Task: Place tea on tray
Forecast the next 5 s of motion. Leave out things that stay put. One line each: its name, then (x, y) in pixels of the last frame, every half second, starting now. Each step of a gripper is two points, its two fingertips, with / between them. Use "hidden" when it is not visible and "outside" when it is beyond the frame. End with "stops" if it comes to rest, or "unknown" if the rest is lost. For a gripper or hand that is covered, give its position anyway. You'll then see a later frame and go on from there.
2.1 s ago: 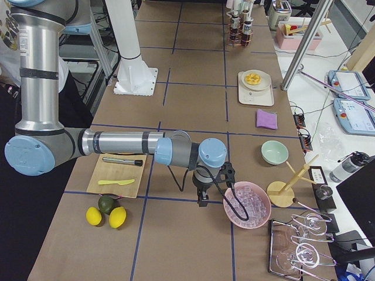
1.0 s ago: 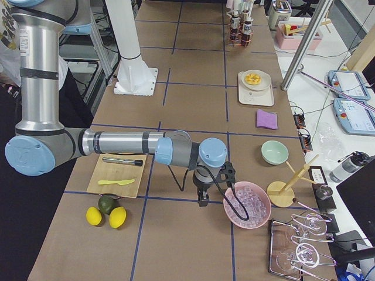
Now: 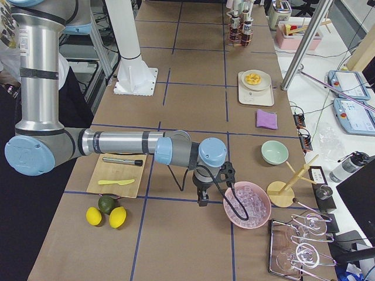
tea bottle with white cap: (234, 28) (234, 28) (234, 28) (234, 28) (234, 28) (234, 28) (234, 28) (235, 27) (235, 27) (235, 24) (236, 19)
robot's left gripper: outside/(222, 3) (226, 8)/(226, 13) (233, 8)/(233, 13) (236, 11)/(236, 15) (236, 12)/(236, 16) (236, 12)/(236, 16) (235, 14)/(235, 17) (235, 14)/(235, 17) (235, 14)/(235, 16) (236, 12)/(236, 14) (239, 6)/(239, 8)

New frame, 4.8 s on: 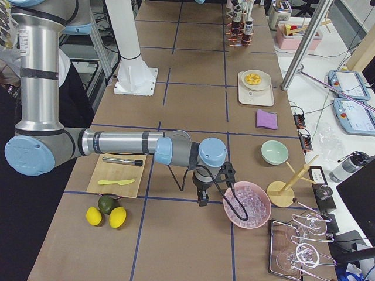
tea bottle with white cap: (236, 21) (235, 14) (235, 7) (229, 13) (222, 23) (216, 37) (213, 55) (210, 69) stops
robot's left gripper: (238, 8)/(238, 10) (239, 4)/(239, 6) outside outside (226, 1)/(225, 3) (216, 24)/(216, 27) (211, 46)/(212, 48) (211, 55)/(211, 58) (211, 56)/(211, 59) (209, 53)/(209, 60) (206, 39)/(205, 46)

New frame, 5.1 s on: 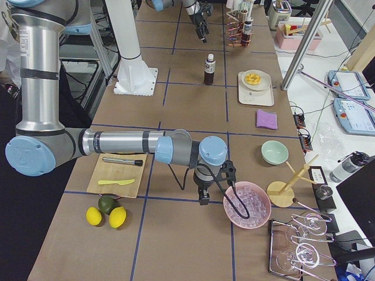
robot's left gripper: (207, 34)/(204, 42) (212, 17)/(208, 25) outside/(211, 6) outside stops
robot's right gripper: (199, 179)/(201, 200) (200, 179)/(203, 200) (201, 177)/(205, 198) (205, 170)/(210, 191) (214, 143)/(219, 161) (221, 94)/(223, 109) (215, 61)/(215, 74) (213, 46)/(212, 56) (214, 48)/(213, 57) (213, 51)/(214, 58) (212, 53)/(213, 60)

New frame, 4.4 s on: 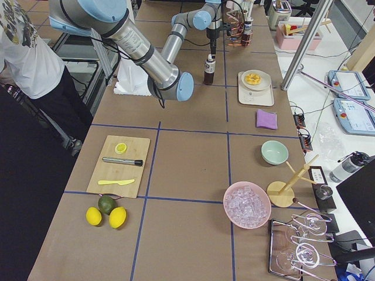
tea bottle with white cap: (209, 71) (209, 71) (209, 71) (209, 71) (214, 71) (222, 70) (232, 73) (243, 80) (251, 86) stops
robot's right gripper: (213, 51)/(213, 59) (213, 53)/(213, 59) (212, 54)/(212, 60) (211, 56)/(211, 61) (211, 56)/(211, 60) (217, 52)/(217, 55) (237, 57)/(238, 60) (253, 65)/(253, 68) (255, 70)/(256, 73) (256, 71)/(256, 74) (255, 68)/(257, 75)

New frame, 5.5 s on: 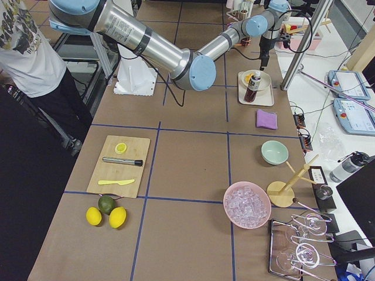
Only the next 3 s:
robot's right gripper: (260, 60)/(261, 71) (258, 80)/(262, 92) (239, 131)/(248, 146) (200, 182)/(204, 203) (192, 191)/(193, 212) stops

